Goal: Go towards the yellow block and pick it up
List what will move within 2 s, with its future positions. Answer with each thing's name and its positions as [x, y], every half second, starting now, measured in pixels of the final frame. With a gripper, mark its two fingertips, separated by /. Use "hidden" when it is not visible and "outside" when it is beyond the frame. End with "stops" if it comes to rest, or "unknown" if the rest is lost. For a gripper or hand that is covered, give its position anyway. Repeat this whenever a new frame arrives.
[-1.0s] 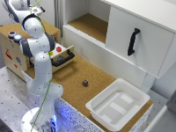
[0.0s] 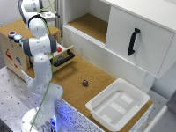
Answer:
gripper: [46, 32]/[37, 34] [52, 42]/[43, 43] [54, 47]/[46, 50] [55, 46]/[47, 50] [54, 48]/[50, 50]

